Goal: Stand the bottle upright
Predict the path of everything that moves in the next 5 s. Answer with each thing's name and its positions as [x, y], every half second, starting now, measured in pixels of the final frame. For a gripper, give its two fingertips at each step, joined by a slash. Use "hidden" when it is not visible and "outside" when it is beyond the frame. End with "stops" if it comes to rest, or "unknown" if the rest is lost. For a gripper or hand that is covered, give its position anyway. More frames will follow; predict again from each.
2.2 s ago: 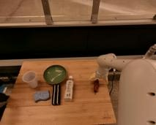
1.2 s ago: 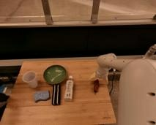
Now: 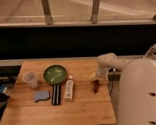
robot's right gripper: [91, 80]/[105, 82] [88, 72]/[103, 74] [80, 72]/[95, 73] [75, 75]/[90, 75] [71, 76]/[87, 76] [70, 77]/[85, 76] [67, 79]/[82, 77] [67, 80]/[82, 78] [67, 80]/[82, 79] stops

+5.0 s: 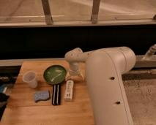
white-labelled plastic bottle: [69, 89] [69, 89] [70, 89] [70, 90] [70, 90] [74, 91] [74, 91] [73, 87] [74, 80] [74, 74] [74, 70]
robot's right gripper: [67, 81]/[82, 79] [68, 81]/[82, 80] [67, 81]/[82, 80] [66, 82]/[81, 80] [69, 82]/[79, 81] [73, 82]/[75, 82] [73, 81]/[74, 81] [73, 75]/[74, 75] [74, 67]/[75, 67] [74, 60]/[74, 60] [73, 58]/[74, 58]

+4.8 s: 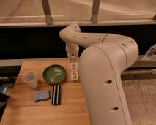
white-labelled plastic bottle: [74, 70] [74, 70] [74, 68] [74, 67] [74, 65] [74, 63] [73, 61] stops
robot's right gripper: [73, 58]/[74, 58] [73, 57]/[74, 57] [73, 57]/[74, 57] [73, 55]/[74, 55] [73, 54]/[74, 54] [73, 52]/[73, 52] [72, 51]/[73, 51] stops

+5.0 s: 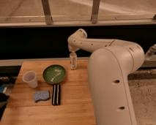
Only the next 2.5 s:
robot's right gripper: [72, 50]/[73, 50] [72, 50]/[73, 50] [72, 51]/[73, 50] [72, 50]/[73, 50] [69, 51]/[75, 50] [66, 51]/[79, 49]

